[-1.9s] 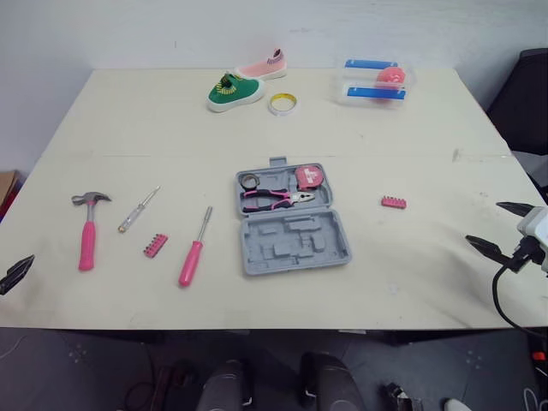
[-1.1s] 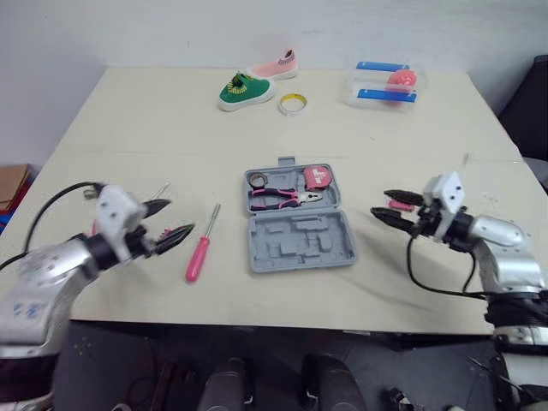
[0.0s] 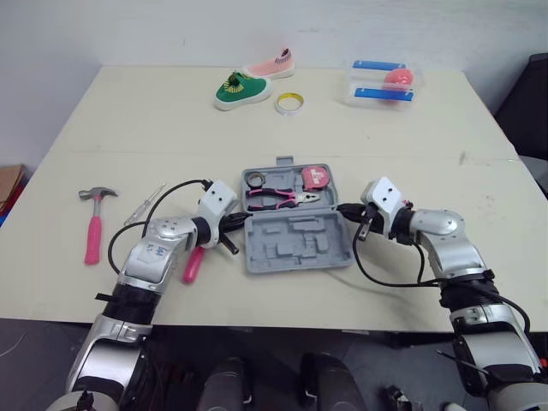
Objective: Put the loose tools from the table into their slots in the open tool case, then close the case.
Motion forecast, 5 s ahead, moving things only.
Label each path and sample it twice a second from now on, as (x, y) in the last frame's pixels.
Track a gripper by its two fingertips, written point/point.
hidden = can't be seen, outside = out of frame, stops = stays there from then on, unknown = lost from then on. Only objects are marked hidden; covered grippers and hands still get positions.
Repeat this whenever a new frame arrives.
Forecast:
grey tool case: (295, 218) (303, 245) (305, 251) (303, 252) stops
clear tester screwdriver: (145, 205) (150, 203) (152, 204) (148, 204) (146, 206) (143, 207) (142, 208) (142, 209) (142, 209) (222, 221) (273, 230)
left gripper: (251, 214)/(253, 216) (258, 233)/(260, 234) (222, 231)/(224, 234) (54, 240)/(87, 252) (25, 245)/(66, 254) (39, 247)/(79, 250) (63, 243)/(98, 243) (105, 228)/(123, 230) (146, 213)/(149, 217) (226, 221)/(227, 227) (275, 229)/(275, 238)
right gripper: (337, 206)/(337, 209) (347, 238)/(346, 240) (397, 239)/(396, 242) (492, 227)/(465, 252) (481, 221)/(453, 255) (441, 218)/(419, 256) (412, 214)/(394, 256) (398, 208)/(380, 255) (384, 203)/(366, 253) (384, 215)/(374, 266) (382, 222)/(377, 274)

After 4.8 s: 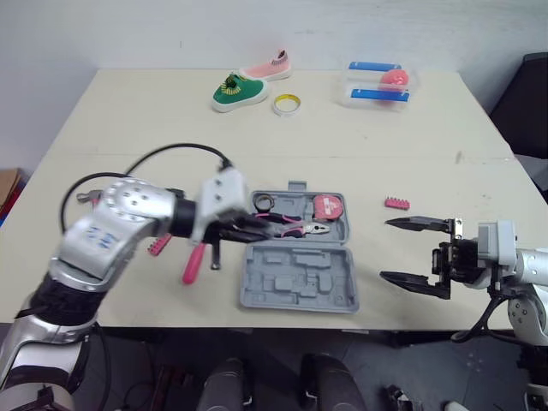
grey tool case: (300, 251) (300, 249) (301, 248) (302, 247) (303, 247) (304, 247) (306, 248) (304, 249) (301, 249) (295, 249) (287, 248)
clear tester screwdriver: (270, 228) (277, 235) (285, 241) (291, 246) (293, 246) (295, 246) (297, 248) (295, 248) (292, 249) (285, 249) (277, 250)
pink-handled hammer: (93, 225) (96, 224) (99, 223) (101, 222) (102, 221) (105, 221) (108, 220) (106, 222) (101, 225) (92, 230) (81, 236)
pink bit holder: (159, 244) hidden hidden hidden hidden (168, 239) (171, 238) hidden (164, 244) (159, 247) (149, 252)
pink bit holder: (397, 204) (400, 204) (402, 205) (404, 206) (405, 206) (407, 207) (409, 208) (406, 209) (403, 208) (396, 205) (386, 201)
left gripper: (274, 225)/(274, 234) (278, 235)/(278, 244) (281, 245)/(281, 255) (289, 247)/(289, 256) (308, 224)/(307, 232) (300, 238)/(301, 242) (300, 239)/(300, 243) (287, 224)/(286, 231) (138, 216)/(164, 233) (26, 227)/(62, 247) (0, 248)/(21, 265)
right gripper: (384, 222)/(379, 274) (379, 223)/(373, 274) (373, 224)/(367, 275) (370, 226)/(363, 276) (373, 233)/(366, 282) (380, 239)/(373, 288) (386, 241)/(378, 288) (405, 237)/(394, 284) (465, 225)/(443, 268) (486, 219)/(458, 258) (463, 222)/(435, 257)

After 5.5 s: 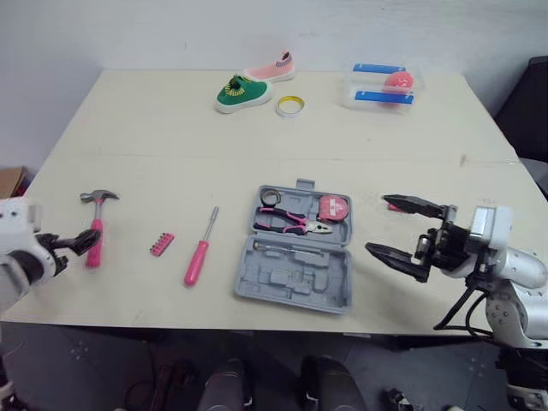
grey tool case: (297, 249) (297, 249) (298, 248) (298, 247) (302, 247) (304, 247) (305, 247) (306, 247) (308, 248) (308, 250) (308, 254)
clear tester screwdriver: (288, 249) (288, 249) (288, 248) (289, 247) (292, 247) (295, 247) (295, 247) (297, 248) (298, 249) (299, 251) (298, 254)
pink-handled hammer: (97, 226) (100, 226) (103, 225) (175, 191) (286, 236) (303, 260) (303, 260) (305, 261) (306, 263) (307, 266) (306, 270)
pink bit holder: (162, 244) (162, 244) (163, 243) (161, 242) (164, 241) hidden hidden hidden (175, 238) (177, 239) (180, 244)
pink bit holder: (400, 207) (400, 207) (400, 206) (400, 206) (404, 207) (407, 207) (408, 208) (410, 208) (410, 210) (409, 213) (407, 217)
left gripper: (93, 229)/(102, 232) (99, 231)/(106, 234) (106, 232)/(110, 236) (165, 196)/(172, 205) (269, 230)/(269, 244) (286, 253)/(287, 266) (297, 243)/(296, 260) (312, 239)/(309, 255) (309, 256)/(310, 260) (309, 260)/(310, 265) (310, 265)/(311, 269)
right gripper: (382, 197)/(365, 246) (374, 200)/(359, 249) (366, 202)/(352, 252) (379, 215)/(366, 265) (399, 243)/(387, 291) (399, 249)/(383, 296) (388, 238)/(371, 285) (389, 242)/(374, 289) (393, 249)/(379, 295) (397, 256)/(384, 302) (394, 257)/(380, 302)

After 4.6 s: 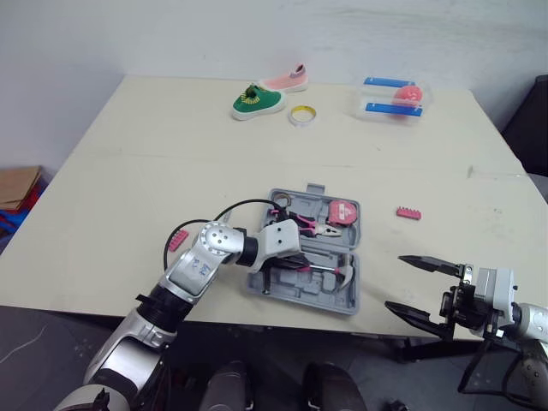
grey tool case: (308, 251) (308, 255) (304, 254) (298, 251) (293, 251) (291, 251) (291, 251) (292, 250) stops
clear tester screwdriver: (299, 251) (297, 255) (294, 254) (289, 252) (284, 252) (281, 252) (282, 252) stops
pink-handled hammer: (307, 266) (306, 271) (302, 270) (297, 268) stops
pink bit holder: (177, 240) (180, 245) hidden (164, 248) (159, 251) (155, 252) (157, 250) (158, 247) (159, 244) (195, 253) (255, 271)
pink bit holder: (408, 213) (407, 218) (406, 212) (399, 207) (394, 206) (392, 205) (393, 205) (394, 205) (394, 205) stops
left gripper: (309, 261)/(310, 265) (311, 266)/(311, 270) (291, 217)/(288, 223) (68, 234)/(104, 259) (54, 238)/(96, 257) (67, 243)/(109, 258) (124, 249)/(156, 263) (137, 246)/(159, 257) (149, 244)/(162, 251) (191, 250)/(196, 260) (252, 262)/(251, 278)
right gripper: (397, 258)/(384, 303) (393, 257)/(379, 302) (424, 247)/(407, 290) (500, 231)/(473, 268) (479, 229)/(454, 264) (443, 223)/(422, 262) (387, 214)/(373, 263) (378, 212)/(365, 261) (370, 210)/(357, 259) (367, 218)/(356, 268) (367, 234)/(360, 283)

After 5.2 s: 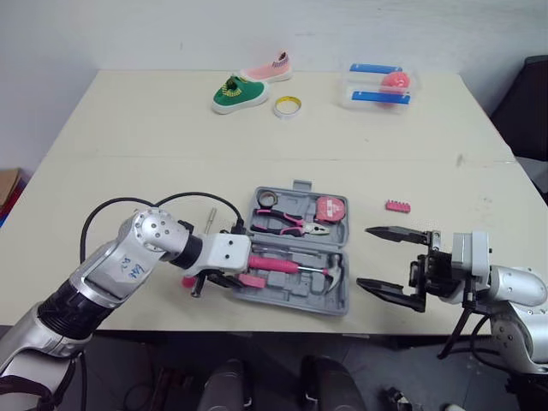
pink bit holder: (252, 280) (259, 275) (263, 272) (262, 272) (261, 272) (261, 273) (261, 273) (259, 273) (256, 274) (253, 274) (250, 275)
pink bit holder: (398, 206) (401, 207) (402, 208) (399, 207) (397, 207) (396, 207) (396, 207) (395, 207) (393, 206) (390, 204) (383, 202)
left gripper: (246, 275)/(246, 287) (256, 267)/(254, 284) (263, 262)/(261, 282) (263, 265)/(264, 269) (263, 267)/(264, 271) (242, 251)/(246, 267) (170, 220)/(187, 257) (72, 227)/(108, 248) (152, 193)/(180, 227) (234, 188)/(254, 232) (247, 198)/(265, 245)
right gripper: (365, 229)/(356, 281) (360, 222)/(350, 272) (363, 231)/(354, 280) (375, 249)/(367, 297) (379, 253)/(371, 301) (401, 250)/(389, 295) (461, 247)/(437, 282) (532, 264)/(491, 284) (470, 213)/(429, 228) (407, 193)/(372, 195) (399, 194)/(366, 198)

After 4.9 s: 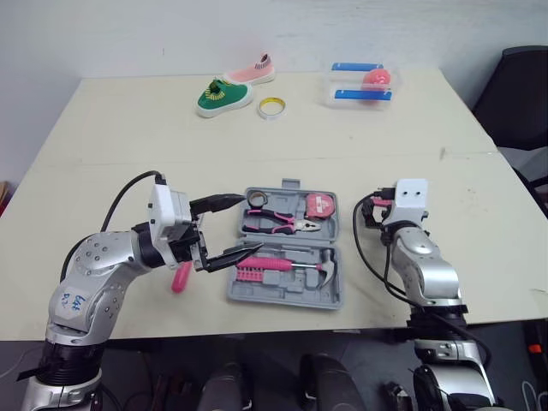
pink bit holder: (383, 202) (382, 201) (390, 215) (396, 235) (380, 248) (378, 247) (378, 247) (378, 247) (377, 245) (348, 252) (303, 269)
left gripper: (247, 198)/(265, 244) (250, 201)/(267, 250) (249, 205)/(266, 253) (249, 208)/(265, 256) (251, 209)/(265, 258) (251, 212)/(265, 259) (252, 213)/(266, 263) (254, 215)/(267, 266) (254, 218)/(267, 269) (249, 225)/(258, 277) (238, 235)/(246, 288)
right gripper: (400, 193)/(366, 199) (395, 195)/(368, 198) (400, 209)/(373, 211) (402, 229)/(376, 230) (390, 236)/(355, 241) (409, 209)/(384, 234) (397, 220)/(382, 243) (386, 231)/(379, 253) (377, 237)/(375, 256) (350, 245)/(349, 261) (306, 261)/(306, 278)

